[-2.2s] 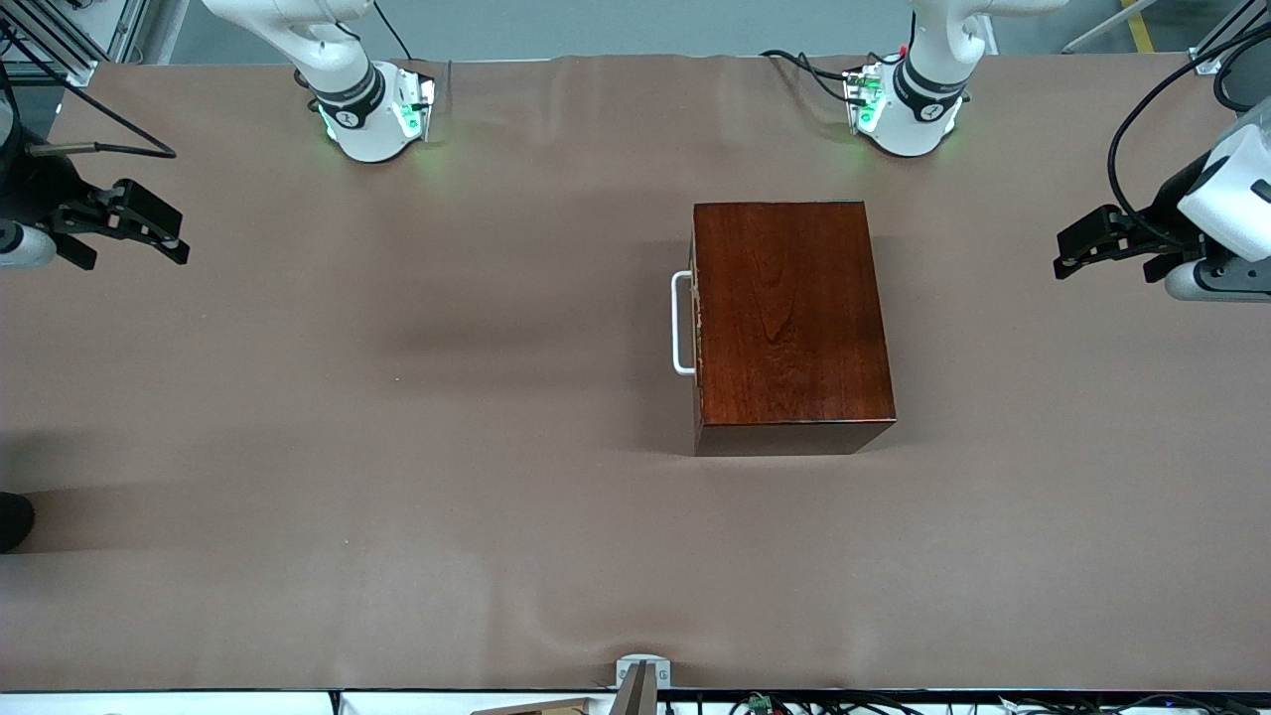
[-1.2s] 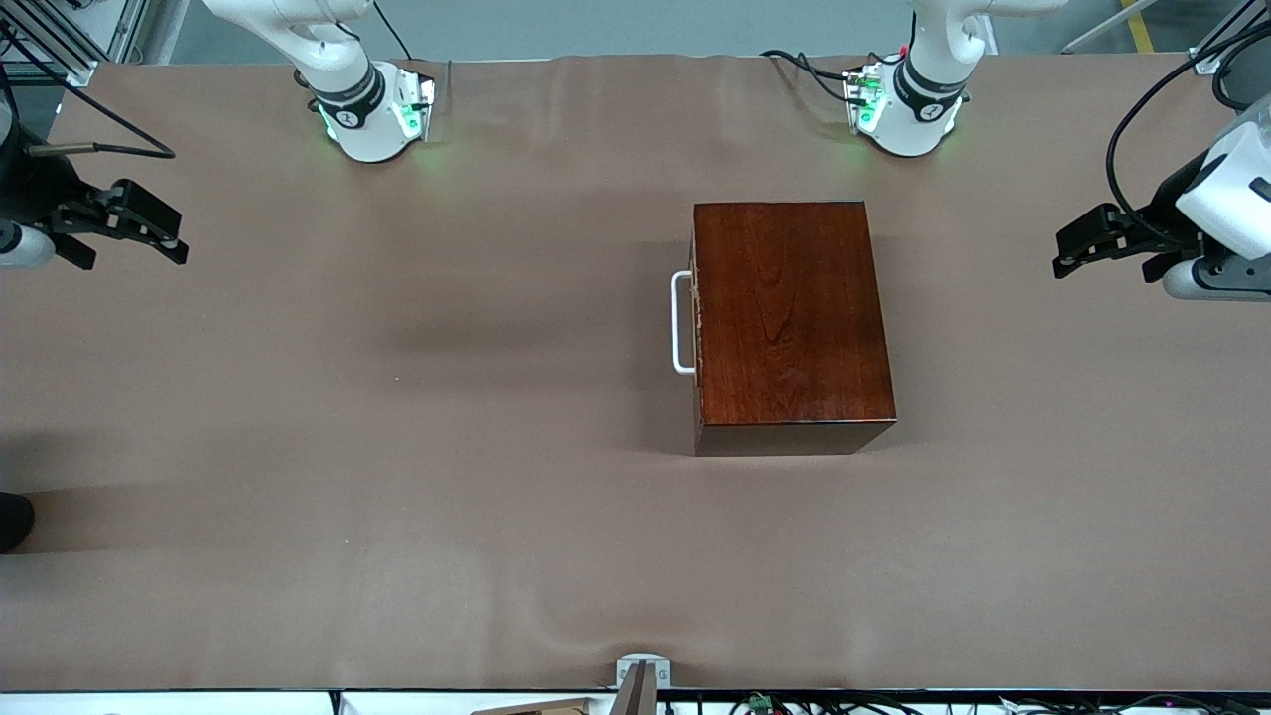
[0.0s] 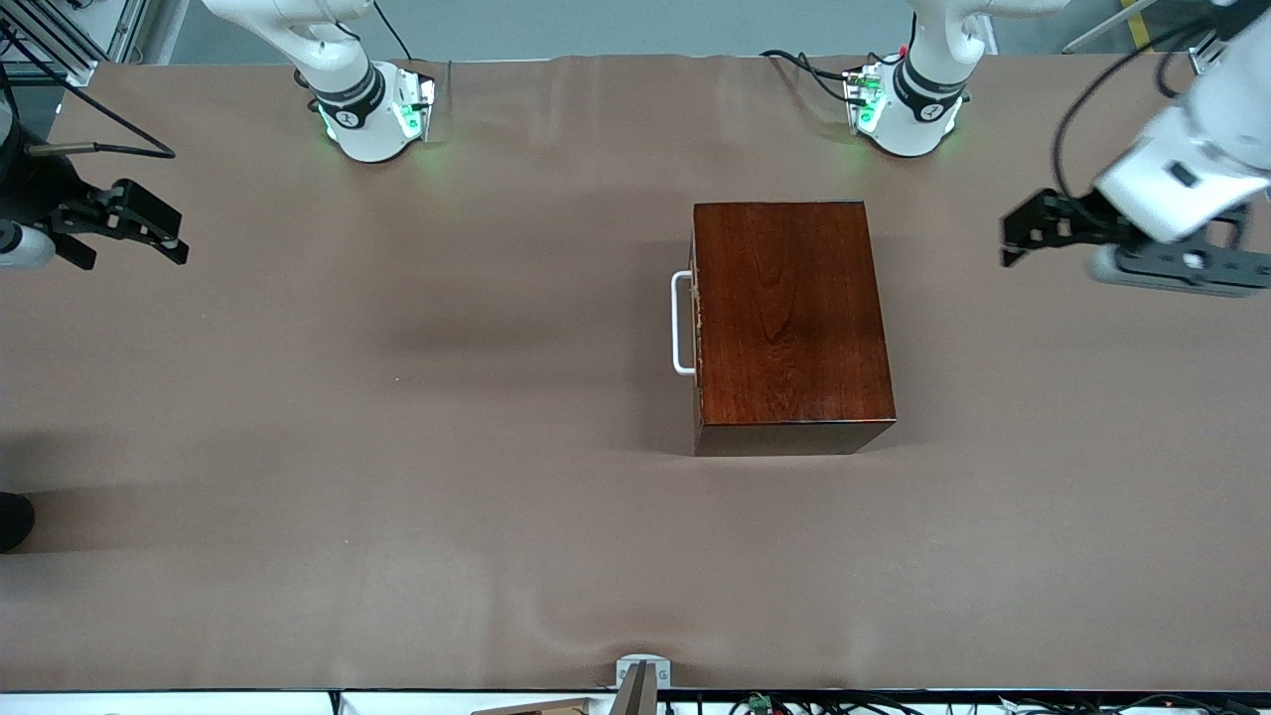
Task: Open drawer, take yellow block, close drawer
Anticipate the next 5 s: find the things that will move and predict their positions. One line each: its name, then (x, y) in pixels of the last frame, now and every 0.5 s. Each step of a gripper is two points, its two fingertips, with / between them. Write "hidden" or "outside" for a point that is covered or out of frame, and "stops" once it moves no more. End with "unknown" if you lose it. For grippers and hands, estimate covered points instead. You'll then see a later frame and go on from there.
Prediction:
wooden drawer with white handle: (773, 328) (773, 328) (773, 328) (773, 328) (773, 328) (773, 328) (773, 328) (769, 328) (760, 328) (741, 328) (727, 328)
robot's left gripper: (1001, 259)/(1086, 270) (805, 231)/(886, 239) (614, 213)/(686, 211) (610, 256)/(671, 251) (623, 288)/(679, 284) (623, 303)/(677, 304) (630, 315)/(684, 314) (624, 323)/(677, 319) (621, 324)/(674, 320) (590, 325)/(645, 322) (573, 323)/(628, 320)

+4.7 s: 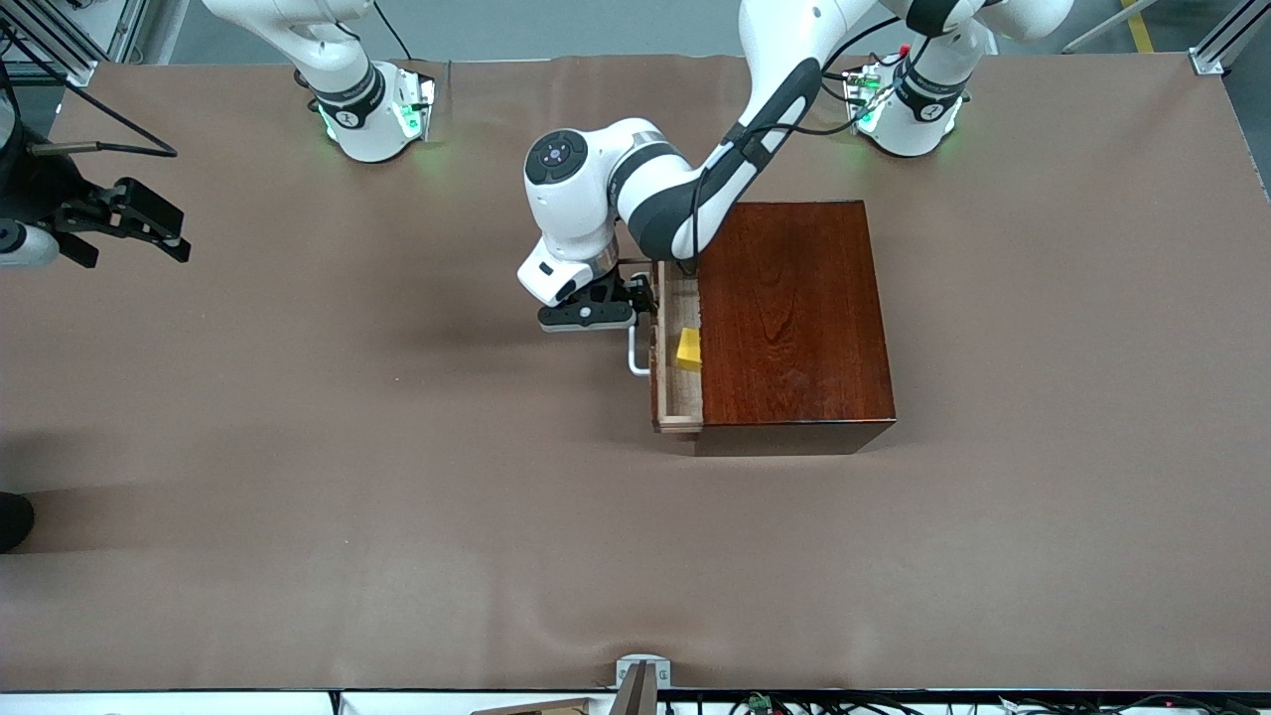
wooden drawer with white handle: (731, 328) (725, 328) (722, 328) (707, 328) (693, 328) (678, 328) (669, 328) stops
yellow block: (695, 350) (689, 350) (687, 350) (671, 350) (659, 350) (641, 350) (629, 351) stops
robot's left gripper: (577, 322)/(632, 320) (573, 323)/(628, 320) (574, 325)/(628, 322) (556, 322)/(611, 321) (541, 319)/(597, 320) (527, 318)/(583, 319) (520, 316)/(576, 318) (507, 314)/(567, 315) (616, 301)/(683, 287) (828, 277)/(905, 262) (1009, 269)/(1091, 269)
robot's right gripper: (100, 260)/(186, 255) (99, 261)/(185, 255) (96, 261)/(181, 256) (105, 265)/(189, 259) (176, 284)/(256, 273) (196, 293)/(274, 280) (199, 299)/(276, 287) (217, 312)/(291, 301) (260, 299)/(331, 303) (319, 278)/(388, 295) (386, 263)/(446, 295)

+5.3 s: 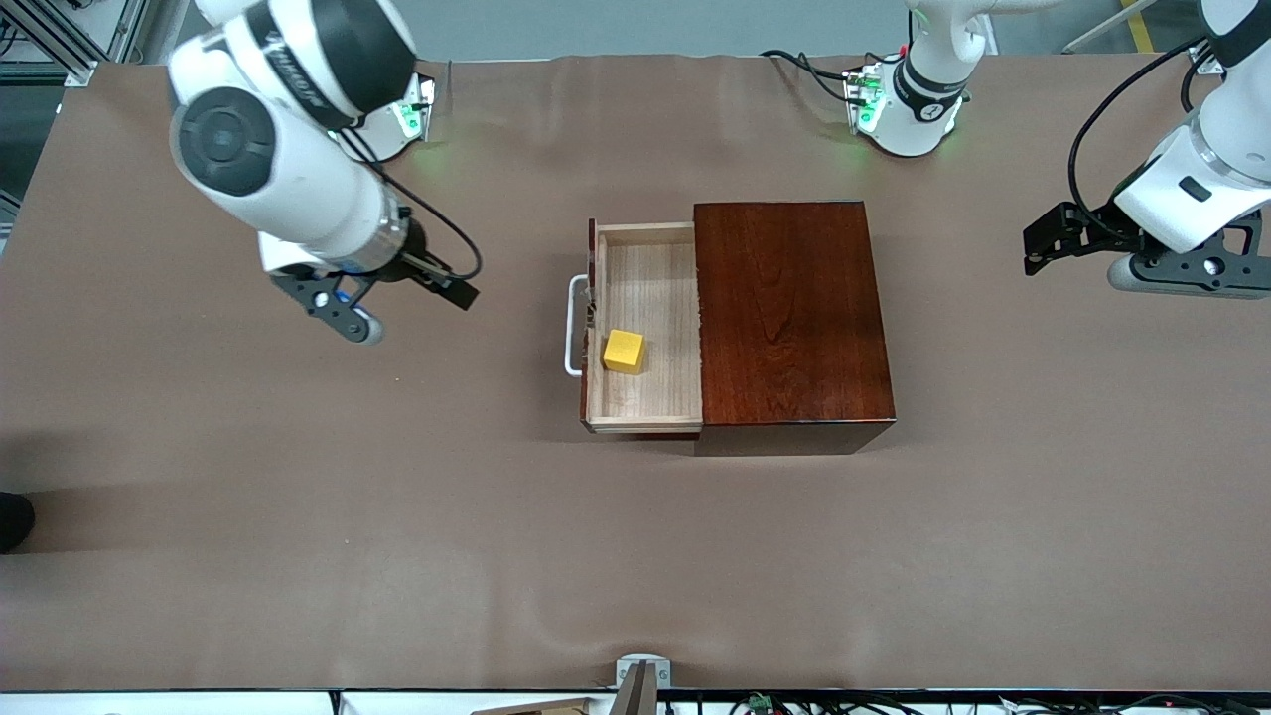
yellow block: (624, 352) (624, 352) (624, 352) (624, 352) (624, 352) (624, 352) (624, 352) (623, 352) (604, 352) (519, 355) (444, 353)
robot's left gripper: (1030, 269)/(1114, 275) (1032, 271)/(1115, 277) (1060, 275)/(1142, 276) (1058, 273)/(1141, 275) (1056, 273)/(1139, 275) (1056, 273)/(1139, 275) (1056, 273)/(1138, 275) (1055, 273)/(1138, 275) (1054, 273)/(1137, 275) (1053, 273)/(1136, 275) (1041, 272)/(1125, 276)
robot's right gripper: (411, 257)/(466, 295) (500, 248)/(540, 299) (553, 270)/(569, 330) (599, 298)/(600, 358) (622, 313)/(621, 370) (633, 316)/(633, 372) (626, 321)/(628, 373) (632, 339)/(633, 372) (608, 337)/(611, 372) (516, 340)/(528, 375) (435, 337)/(455, 368)

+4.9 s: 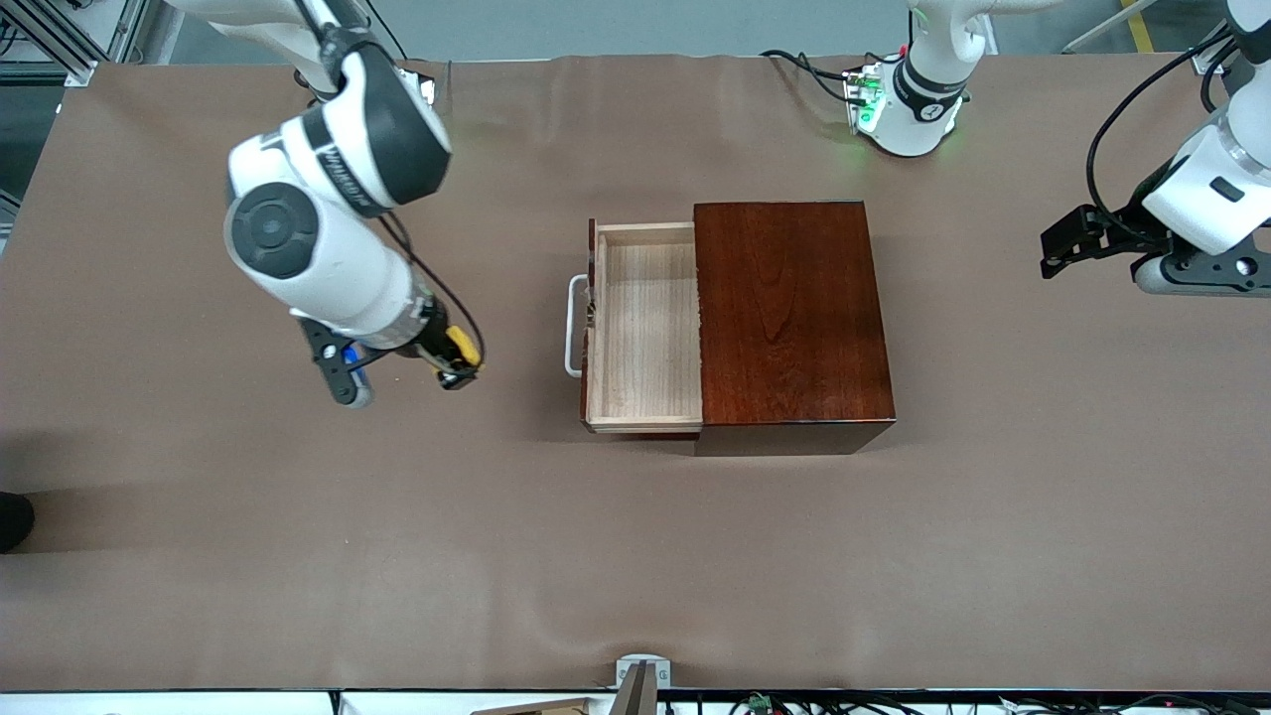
wooden drawer with white handle: (665, 328) (665, 328) (665, 328) (665, 328) (665, 328) (665, 328) (672, 328) (688, 328) (725, 328) (764, 328) (773, 328)
yellow block: (457, 352) (383, 358) (308, 385) (278, 425) (273, 459) (279, 469) (284, 476) stops
robot's left gripper: (1047, 272)/(1130, 275) (981, 262)/(1064, 274) (774, 210)/(842, 248) (583, 217)/(621, 273) (581, 261)/(585, 318) (563, 280)/(559, 331) (573, 298)/(571, 349) (589, 295)/(587, 346) (636, 294)/(633, 346) (686, 293)/(684, 346) (691, 293)/(691, 346)
robot's right gripper: (450, 338)/(468, 370) (373, 346)/(400, 371) (301, 369)/(335, 383) (258, 411)/(295, 415) (262, 456)/(296, 455) (260, 470)/(293, 469) (269, 472)/(300, 471) (276, 480)/(307, 479) (268, 478)/(311, 477) (232, 474)/(288, 473) (171, 427)/(237, 424)

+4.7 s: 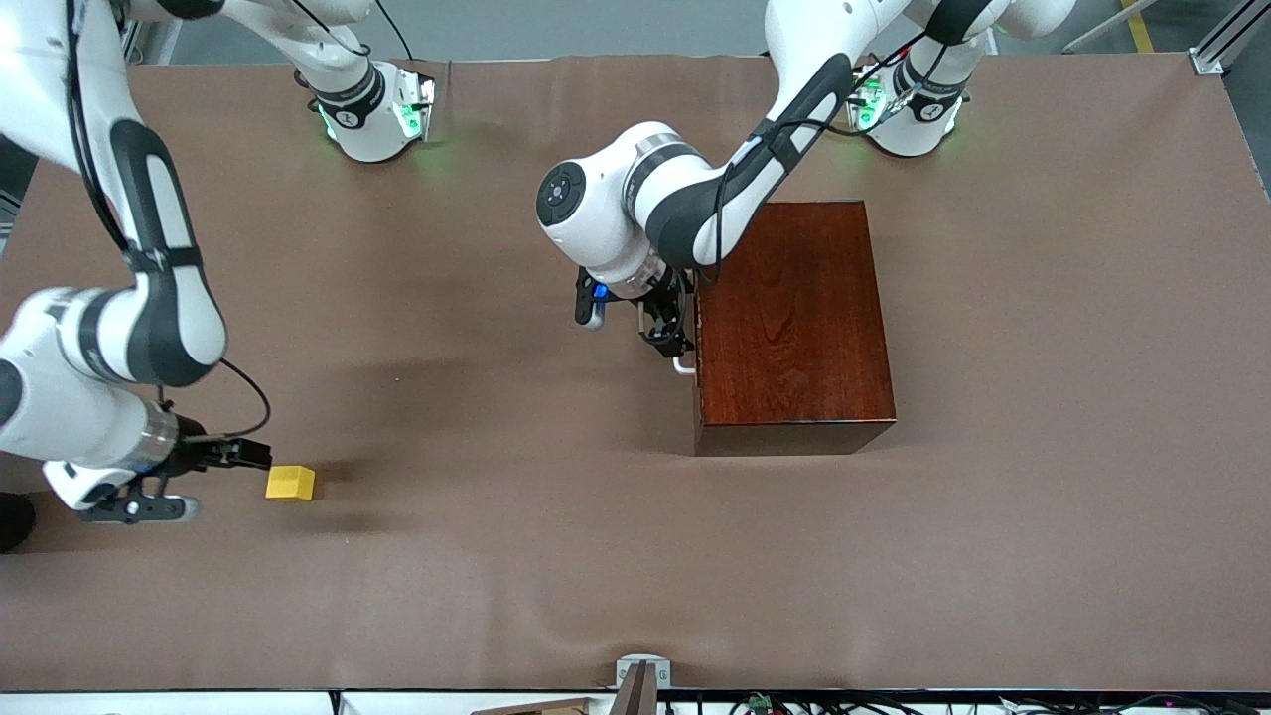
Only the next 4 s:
robot's left gripper: (689, 293)/(688, 346) (691, 293)/(693, 346) (657, 306)/(663, 356) (618, 277)/(668, 308) (798, 263)/(883, 270) (974, 263)/(1061, 266) (1038, 272)/(1120, 272) stops
robot's right gripper: (204, 464)/(263, 462) (151, 394)/(221, 390) (110, 336)/(188, 331) (79, 264)/(161, 260) (87, 247)/(168, 246) (78, 262)/(160, 260) (73, 254)/(154, 255) (86, 257)/(166, 256) (83, 259)/(164, 259)

